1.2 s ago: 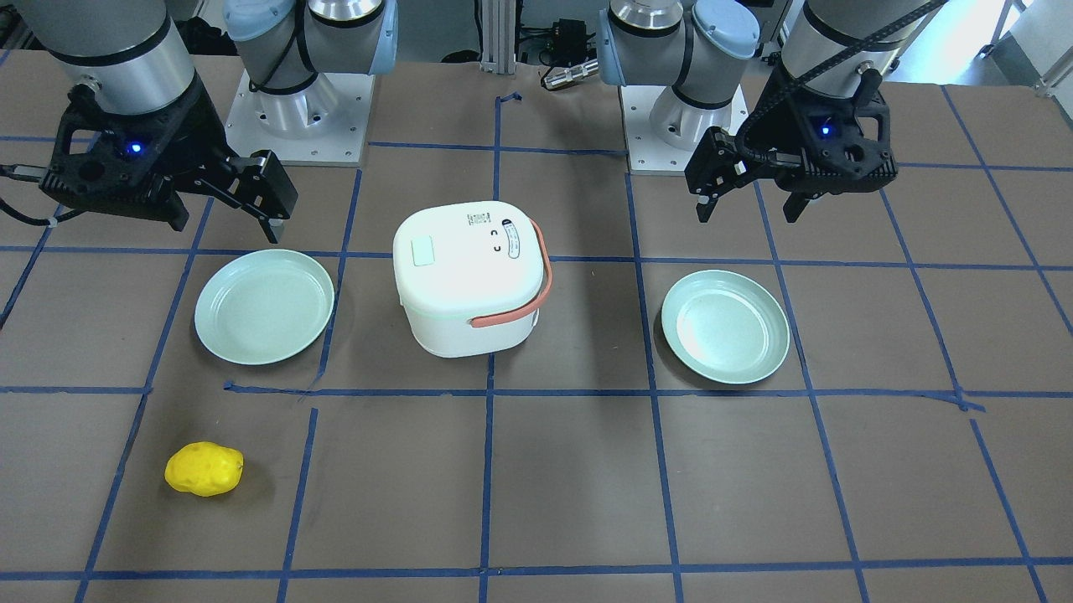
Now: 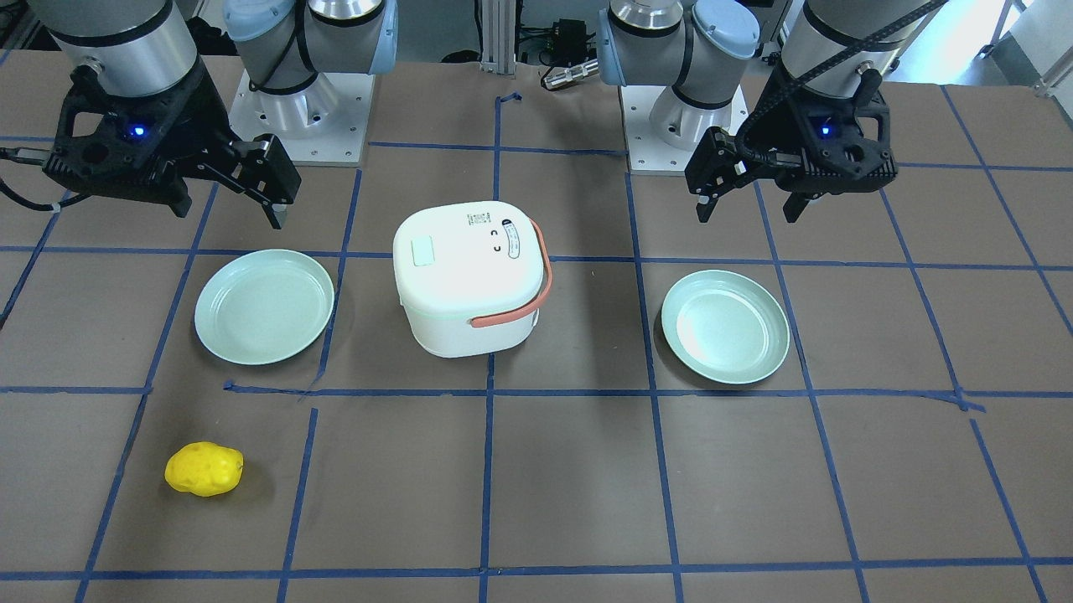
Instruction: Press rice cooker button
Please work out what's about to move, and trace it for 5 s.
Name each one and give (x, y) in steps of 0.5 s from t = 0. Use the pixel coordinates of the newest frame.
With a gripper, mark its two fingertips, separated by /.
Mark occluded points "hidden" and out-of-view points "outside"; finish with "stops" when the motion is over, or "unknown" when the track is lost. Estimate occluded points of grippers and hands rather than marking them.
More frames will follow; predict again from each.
robot's right gripper: (277, 222)/(190, 210) (283, 224)/(197, 212) (348, 227)/(284, 216) (383, 221)/(377, 220) (402, 234)/(402, 234) (412, 242)/(412, 242) (419, 246)/(418, 246) (420, 248)/(420, 248) (420, 248)/(419, 248) (425, 241)/(417, 239) (418, 234)/(364, 214)

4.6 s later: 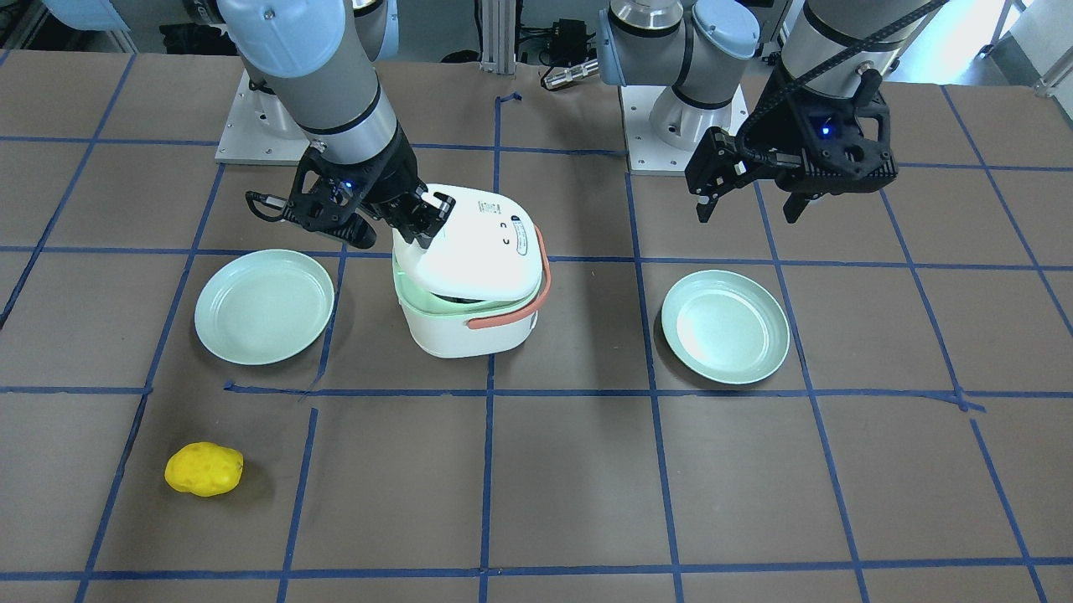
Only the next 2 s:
robot's right gripper: (426, 240)/(414, 236) (413, 234)/(356, 213) (358, 233)/(279, 215) (296, 215)/(211, 204) (287, 212)/(202, 202)

